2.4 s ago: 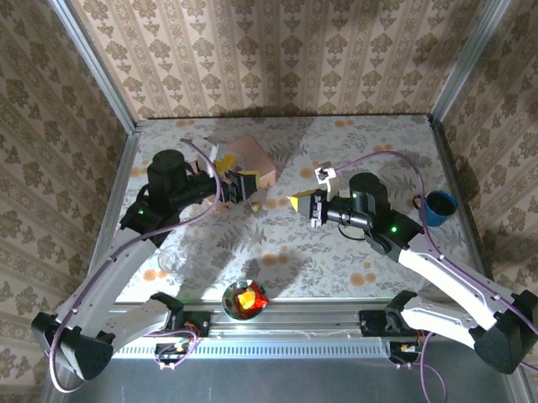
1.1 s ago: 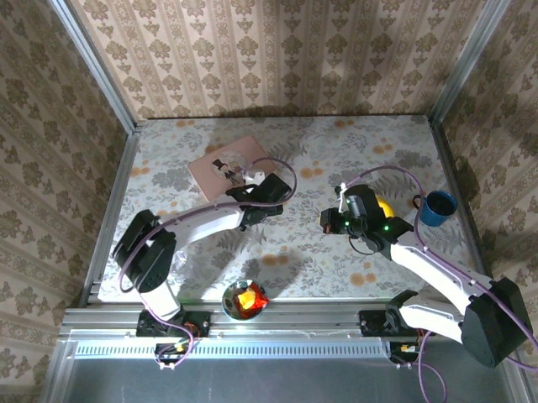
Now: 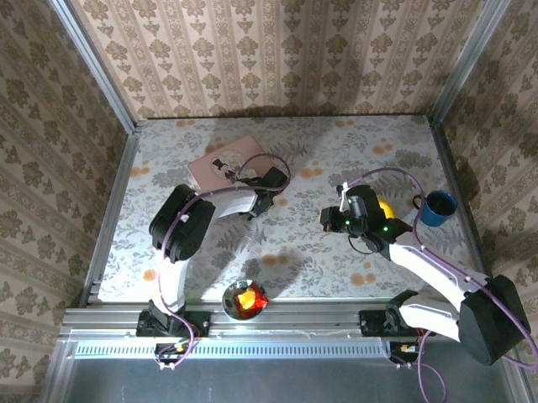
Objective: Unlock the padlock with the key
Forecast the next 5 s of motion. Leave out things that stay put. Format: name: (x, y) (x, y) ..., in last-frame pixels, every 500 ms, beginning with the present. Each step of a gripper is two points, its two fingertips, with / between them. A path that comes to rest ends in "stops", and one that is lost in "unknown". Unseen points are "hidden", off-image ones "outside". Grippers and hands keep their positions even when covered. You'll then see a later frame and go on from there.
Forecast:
pink box: (233, 173) (233, 173) (233, 173) (233, 173) (236, 175) (242, 179) (247, 182) stops
robot's left gripper: (243, 203)/(259, 197) (247, 202)/(255, 200) (247, 203)/(257, 200) (247, 205)/(256, 201) (250, 207)/(257, 205) (267, 218)/(274, 217) (271, 219)/(278, 216) (274, 218)/(280, 214) stops
robot's right gripper: (322, 215)/(322, 215) (321, 214)/(321, 214) (320, 214)/(320, 214) (320, 214)/(320, 214) (320, 217)/(320, 217) (305, 238)/(305, 238) (290, 235)/(290, 235) stops

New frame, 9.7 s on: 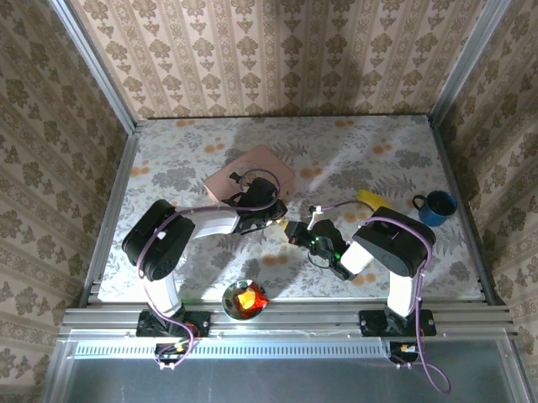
robot's right gripper: (287, 223)/(287, 223) (285, 219)/(288, 220) (286, 220)/(288, 220) (287, 221)/(287, 221) (286, 217)/(286, 217) (284, 216)/(288, 217) (290, 217)/(298, 219) (295, 220)/(305, 223) (293, 229)/(303, 231) (288, 229)/(298, 231) (287, 227)/(297, 230)

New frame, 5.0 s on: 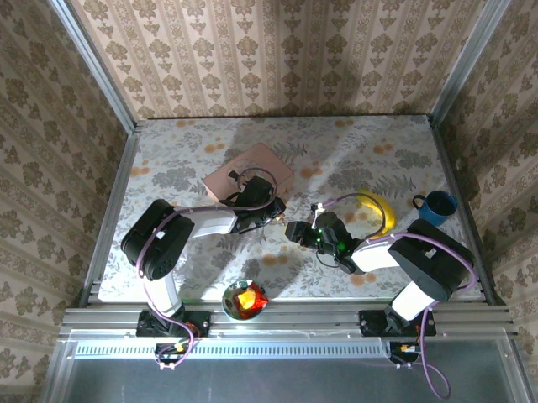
robot's right gripper: (287, 227)/(297, 230) (286, 226)/(296, 229) (280, 221)/(288, 223) (282, 219)/(284, 220) (284, 221)/(287, 222) (285, 220)/(285, 220) (284, 219)/(284, 219) (286, 213)/(291, 214) (285, 218)/(289, 219) (283, 218)/(285, 219) (282, 221)/(282, 221)

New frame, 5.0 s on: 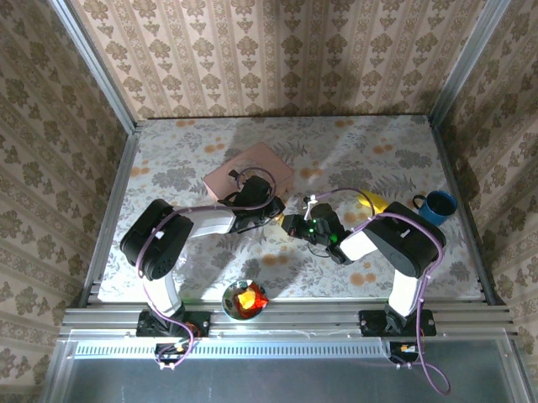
brass padlock: (277, 216) (276, 215) (276, 214) hidden hidden hidden hidden (263, 221) hidden hidden hidden
robot's left gripper: (277, 211)/(282, 208) (272, 216)/(289, 205) (262, 214)/(279, 205) (267, 213)/(279, 206) (271, 207)/(278, 202) (274, 202)/(274, 202) (267, 209)/(268, 209) (261, 216)/(262, 215) stops
robot's right gripper: (282, 221)/(282, 221) (281, 219)/(281, 219) (279, 218)/(279, 218) (277, 214)/(277, 214) (277, 213)/(277, 213) (275, 210)/(278, 213) (280, 211)/(288, 213) (277, 231)/(286, 229) (270, 234)/(279, 229) (264, 234)/(273, 228) (260, 228)/(269, 221)

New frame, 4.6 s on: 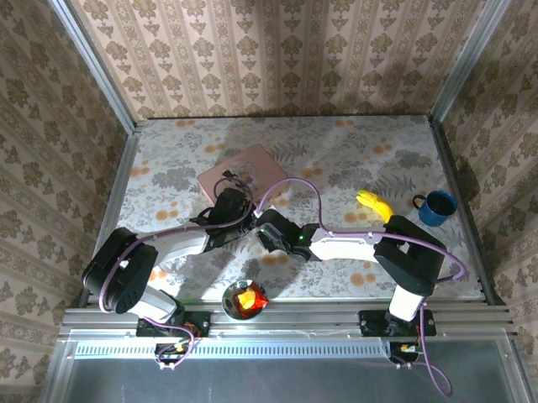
robot's left gripper: (262, 216)/(262, 215) (260, 215)/(261, 215) (259, 215)/(259, 214) (260, 213)/(261, 212) (260, 212)/(260, 212) (261, 213)/(261, 213) (262, 214)/(263, 213) (265, 221)/(271, 216) (250, 223)/(268, 211) (202, 211)/(228, 197) (187, 216)/(212, 200)
robot's right gripper: (263, 233)/(272, 226) (260, 226)/(269, 221) (264, 223)/(264, 223) (265, 221)/(265, 221) (263, 220)/(263, 220) (272, 207)/(278, 211) (281, 209)/(291, 213) (281, 211)/(291, 213) (278, 212)/(288, 212) (272, 218)/(287, 216) (273, 227)/(290, 223)

